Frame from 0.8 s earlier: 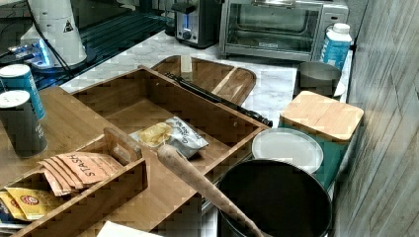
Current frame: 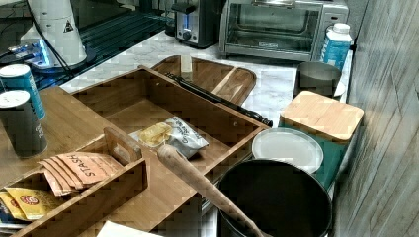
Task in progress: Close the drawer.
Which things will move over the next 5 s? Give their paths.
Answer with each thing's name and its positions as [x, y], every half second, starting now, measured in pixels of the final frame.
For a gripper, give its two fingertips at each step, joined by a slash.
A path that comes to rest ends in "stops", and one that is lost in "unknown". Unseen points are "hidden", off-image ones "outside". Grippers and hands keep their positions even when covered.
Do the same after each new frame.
wooden drawer with black handle: [168, 126] [168, 126] [168, 126] [168, 126] [168, 126] [168, 126] [158, 131] [146, 138] [129, 148] [102, 163] [86, 172]
silver bag of chips: [171, 137] [171, 137] [171, 137] [171, 137] [171, 137] [171, 137] [160, 143] [147, 150] [139, 155] hidden hidden
black robot gripper: outside outside [238, 71]/[243, 72] [235, 80]/[240, 81] [231, 95]/[236, 96] [226, 101]/[231, 103] [213, 107]/[219, 109] [199, 112]/[205, 114] [182, 121]/[187, 123] [159, 135]/[165, 138] [145, 143]/[151, 147]

